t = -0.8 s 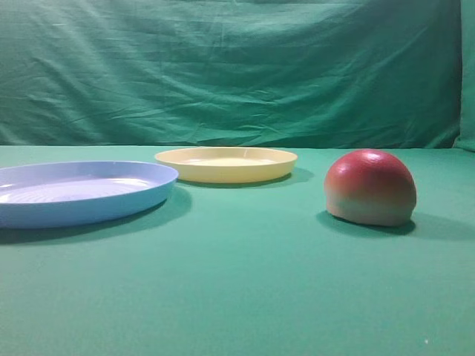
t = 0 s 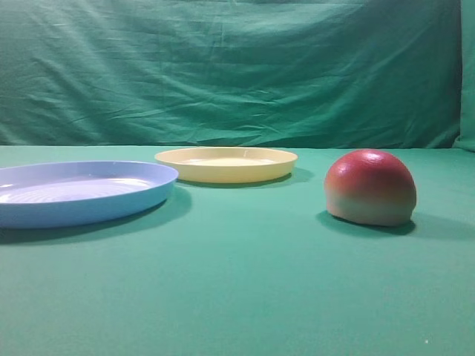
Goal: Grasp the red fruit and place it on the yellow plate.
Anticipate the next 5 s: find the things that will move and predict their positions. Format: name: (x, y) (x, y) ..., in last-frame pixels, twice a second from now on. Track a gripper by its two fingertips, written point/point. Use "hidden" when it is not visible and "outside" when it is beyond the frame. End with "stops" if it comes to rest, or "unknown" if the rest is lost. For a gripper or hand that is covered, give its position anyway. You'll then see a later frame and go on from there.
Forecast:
red fruit: (370, 188) (370, 188) (370, 188) (370, 188) (370, 188) (370, 188) (370, 188) (370, 188) (349, 166) (263, 72) (238, 130)
black robot gripper: outside outside outside outside outside outside (384, 84)/(447, 85) (340, 177)/(419, 165) (332, 188)/(377, 172) (252, 89)/(281, 80) (214, 125)/(268, 116)

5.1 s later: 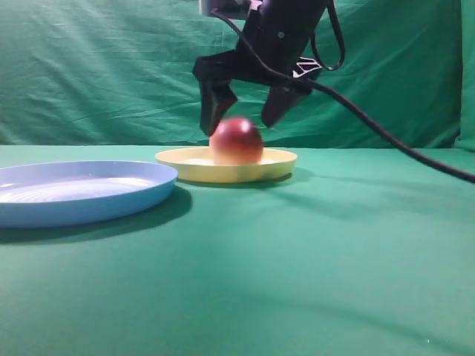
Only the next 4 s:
red fruit: (236, 143) (228, 149) stops

